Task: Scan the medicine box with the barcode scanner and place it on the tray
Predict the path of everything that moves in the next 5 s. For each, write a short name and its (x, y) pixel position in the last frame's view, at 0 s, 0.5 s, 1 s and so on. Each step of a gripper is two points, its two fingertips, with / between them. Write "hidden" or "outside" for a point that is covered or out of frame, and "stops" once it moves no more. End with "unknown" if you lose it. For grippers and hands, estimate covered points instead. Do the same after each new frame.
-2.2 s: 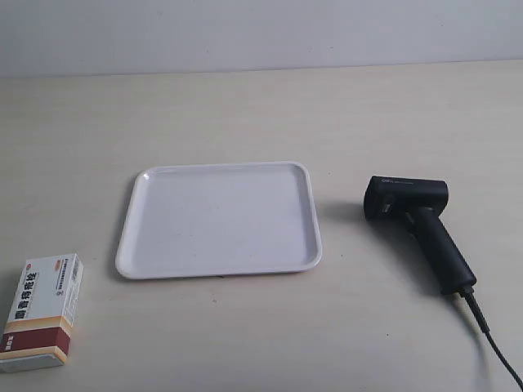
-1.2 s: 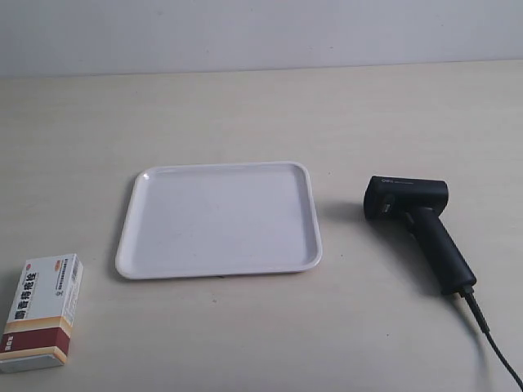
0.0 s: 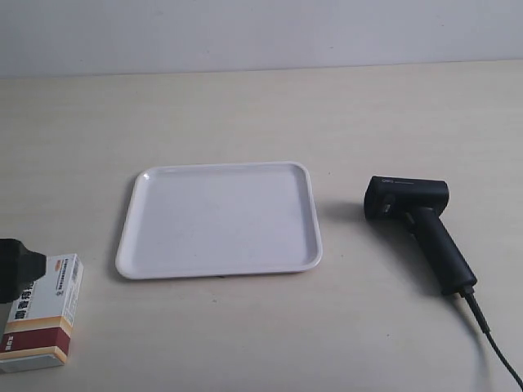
white and red medicine box: (43, 313) (53, 277) (63, 242) (124, 205) (186, 167) (186, 166) (187, 164) (186, 165) (183, 166) (170, 168) (162, 164)
black barcode scanner: (420, 229) (420, 229) (420, 229) (420, 229) (420, 229) (420, 229) (425, 219) (428, 212) (418, 197) (396, 178) (385, 172)
robot's left gripper: outside/(40, 266) (17, 303)/(79, 312) (50, 233)/(95, 240) (168, 120)/(192, 147) (182, 157)/(202, 182) (182, 155)/(203, 180) (183, 155)/(204, 180) (180, 155)/(202, 179) (176, 159)/(206, 172) (154, 161)/(189, 169) (152, 160)/(187, 165)
robot's right gripper: outside outside outside outside (413, 217)/(471, 219) (403, 228)/(464, 226) (405, 227)/(447, 224) (403, 212)/(445, 203) (401, 202)/(443, 193) (373, 168)/(412, 161) (363, 174)/(400, 165)

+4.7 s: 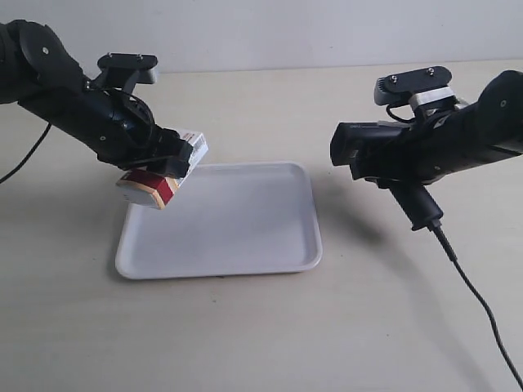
white and red medicine box: (162, 169) (162, 161) (166, 172) (193, 189) (200, 198) (202, 206) (203, 213) stops
black barcode scanner: (387, 171) (384, 172) (391, 172) (408, 180) (412, 187) (412, 194) (412, 201) stops
robot's left gripper: (152, 165)/(187, 172) (151, 157)/(187, 162) (162, 160)/(180, 190) (206, 177)/(201, 218) (206, 180)/(200, 221) (205, 181)/(201, 221) (206, 200)/(207, 235) (201, 194)/(212, 241) (193, 144)/(211, 188) (120, 147)/(123, 148) (34, 149)/(38, 151)
robot's right gripper: (366, 173)/(404, 165) (363, 174)/(400, 165) (368, 180)/(404, 165) (388, 185)/(423, 169) (402, 198)/(439, 183) (410, 192)/(441, 180) (394, 205)/(425, 196) (381, 201)/(433, 191) (434, 93)/(471, 88) outside outside

